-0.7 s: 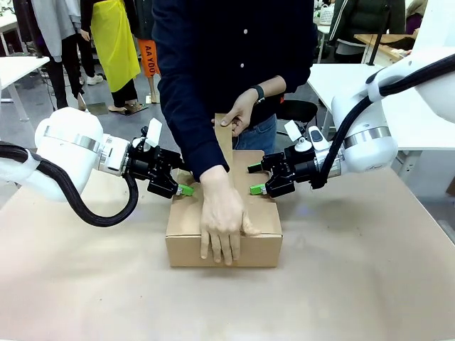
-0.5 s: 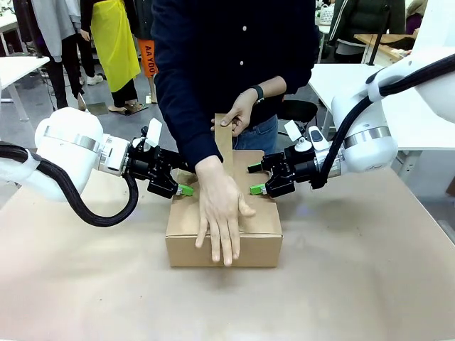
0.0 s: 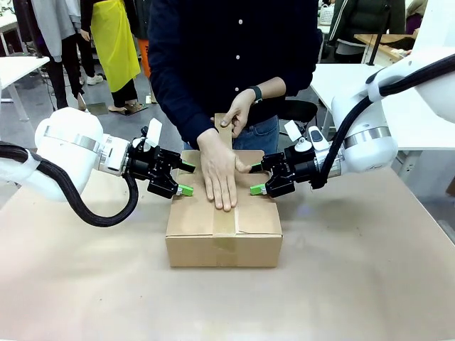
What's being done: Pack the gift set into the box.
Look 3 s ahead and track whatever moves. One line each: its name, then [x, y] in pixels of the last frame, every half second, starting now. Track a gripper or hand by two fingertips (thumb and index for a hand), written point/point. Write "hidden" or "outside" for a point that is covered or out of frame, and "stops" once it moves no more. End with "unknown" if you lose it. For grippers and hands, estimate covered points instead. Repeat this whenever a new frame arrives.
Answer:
hand on the left: [250, 168]/[234, 206] [245, 141]/[232, 176] [239, 129]/[232, 155] [225, 148]/[217, 166] [195, 153]/[187, 166] outside outside
hand on the right: [223, 125]/[213, 119] [225, 128]/[223, 136] [228, 136]/[229, 146] [232, 140]/[244, 151] [249, 155]/[256, 168] [255, 157]/[262, 169] [261, 159]/[269, 170]
robot's left gripper: [193, 193]/[195, 170] [193, 193]/[195, 170] [193, 193]/[195, 170] [193, 193]/[195, 170] [193, 193]/[195, 170] [168, 171]/[172, 143] [86, 168]/[79, 143]
robot's right gripper: [249, 172]/[251, 190] [249, 172]/[251, 190] [249, 172]/[251, 190] [249, 172]/[251, 190] [249, 172]/[251, 190] [271, 145]/[273, 166] [362, 130]/[353, 149]

